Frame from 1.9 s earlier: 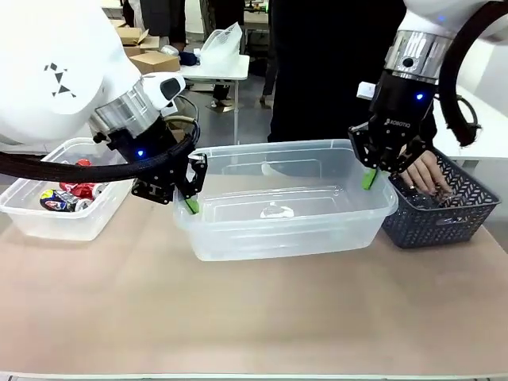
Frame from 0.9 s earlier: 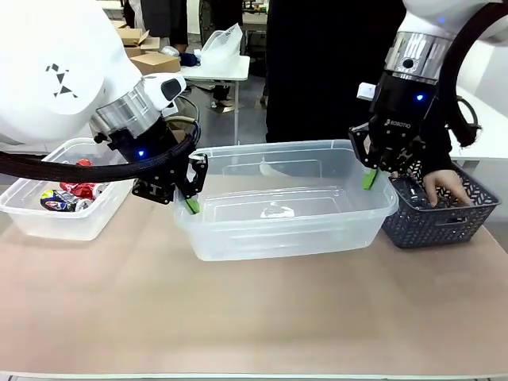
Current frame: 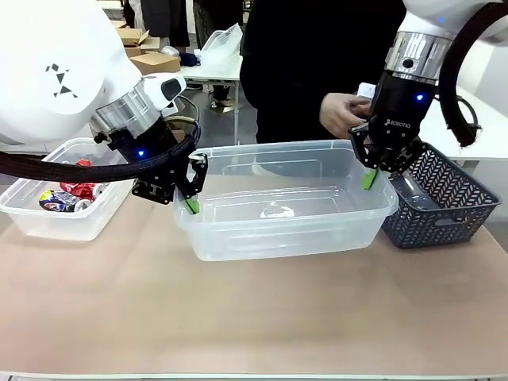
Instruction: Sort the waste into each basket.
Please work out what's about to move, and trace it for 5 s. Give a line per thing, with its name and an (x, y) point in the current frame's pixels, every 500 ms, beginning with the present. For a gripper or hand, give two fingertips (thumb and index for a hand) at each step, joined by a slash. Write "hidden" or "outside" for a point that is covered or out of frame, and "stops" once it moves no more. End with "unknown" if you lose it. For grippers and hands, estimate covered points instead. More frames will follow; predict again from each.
clear plastic bin: (286, 200) (286, 200) (286, 200) (286, 200) (286, 200) (286, 200) (286, 200) (286, 200) (285, 197) (283, 192) (282, 188)
crumpled clear plastic bottle: hidden hidden (256, 193) (225, 214) (222, 218) (220, 221) (220, 221) (220, 221) (220, 218) (219, 213) (219, 208)
large clear bottle with black-rimmed cap: (410, 189) hidden hidden (286, 42) (288, 120) (290, 182) (291, 182) (291, 182) (290, 179) (289, 175) (288, 171)
bottle with pink label and blue cap: hidden hidden hidden hidden hidden (386, 181) (306, 112) (284, 143) (294, 190) (300, 202) (306, 215)
hand on the left: (371, 101)/(375, 116) (335, 102)/(335, 118) (299, 103)/(295, 120) (298, 8)/(274, 10) (276, 87)/(281, 100) (262, 141)/(286, 164) (280, 90)/(281, 121) (267, 114)/(281, 151) (245, 142)/(270, 178) (229, 140)/(248, 172) (214, 137)/(227, 167)
hand on the right: outside outside (409, 131)/(421, 137) (360, 100)/(368, 117) (379, 145)/(388, 157) (388, 171)/(397, 180) (360, 122)/(364, 141) (352, 108)/(357, 127) (350, 112)/(354, 132) (344, 115)/(343, 139) (338, 117)/(332, 146)

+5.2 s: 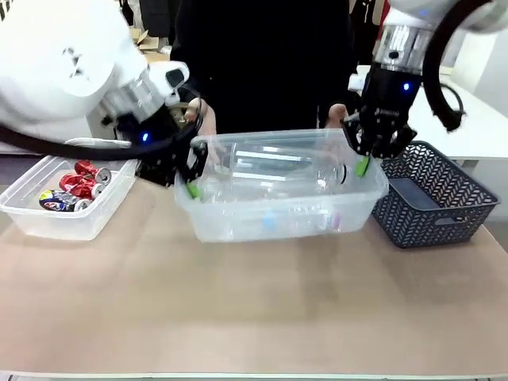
clear plastic bin: (281, 186) (267, 151) (266, 151) (267, 152) (267, 152) (272, 151) (274, 154) (272, 155) (265, 151) (254, 138) (229, 126)
crumpled clear plastic bottle: (219, 206) (216, 167) (217, 167) (217, 167) (217, 167) (223, 166) (226, 170) (225, 172) (220, 167) (208, 150) (193, 122)
large clear bottle with black-rimmed cap: (287, 169) (274, 137) (274, 138) (275, 139) (275, 139) (278, 141) (279, 144) (278, 145) (273, 143) (263, 130) (244, 121)
bottle with pink label and blue cap: (308, 220) (291, 180) (291, 178) (291, 179) (291, 179) (295, 179) (297, 183) (295, 184) (288, 180) (272, 163) (225, 148)
hand on the left: (208, 137)/(218, 164) (210, 104)/(222, 141) (210, 108)/(223, 143) (210, 110)/(224, 144) (210, 110)/(224, 144) (216, 106)/(227, 143) (220, 109)/(229, 146) (218, 111)/(228, 147) (211, 111)/(223, 144) (199, 98)/(208, 131) (182, 84)/(187, 111)
hand on the right: (335, 117)/(327, 149) (333, 105)/(323, 134) (332, 107)/(323, 135) (333, 108)/(323, 136) (333, 108)/(323, 136) (335, 109)/(330, 144) (337, 111)/(333, 147) (333, 112)/(329, 148) (324, 108)/(319, 143) (316, 100)/(308, 137) (311, 104)/(294, 143)
robot's left gripper: (196, 194)/(195, 194) (195, 152)/(194, 152) (198, 160)/(197, 160) (197, 160)/(196, 160) (204, 157)/(189, 162) (209, 134)/(188, 140) (213, 137)/(174, 147) (215, 130)/(174, 141) (160, 99)/(132, 138) (65, 85)/(79, 143) (84, 83)/(90, 141)
robot's right gripper: (362, 175)/(360, 175) (336, 141)/(334, 140) (337, 144)/(335, 144) (337, 144)/(335, 144) (344, 144)/(328, 141) (353, 129)/(331, 125) (361, 142)/(322, 136) (366, 133)/(326, 125) (422, 131)/(390, 88) (446, 169)/(451, 113) (444, 159)/(444, 101)

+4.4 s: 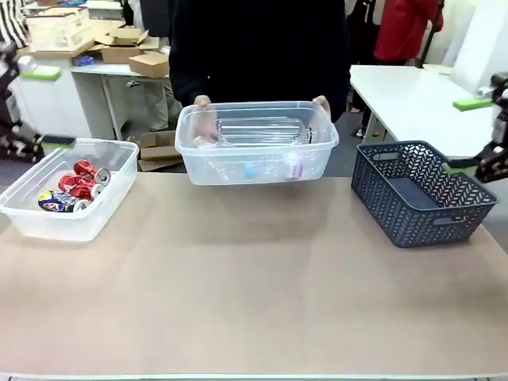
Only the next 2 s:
clear plastic bin: (256, 143) (242, 117) (176, 162) (162, 190) (162, 190)
crumpled clear plastic bottle: (211, 159) (196, 113) (181, 154) (170, 175) (170, 175)
large clear bottle with black-rimmed cap: (264, 135) (258, 110) (188, 164) (179, 195) (179, 195)
bottle with pink label and blue cap: (279, 169) (242, 141) (157, 175) (142, 201) (141, 202)
hand on the left: (203, 103)/(214, 137) (182, 75)/(183, 108) (181, 121)/(203, 125) (182, 141)/(203, 142) outside
hand on the right: (315, 101)/(310, 136) (320, 96)/(301, 140) (275, 138)/(267, 156) (293, 143)/(285, 149) (314, 152)/(308, 157)
robot's left gripper: (62, 81)/(77, 140) (87, 84)/(93, 141) (79, 84)/(86, 141) stops
robot's right gripper: (448, 168)/(455, 110) (443, 159)/(443, 101) (446, 161)/(446, 102) stops

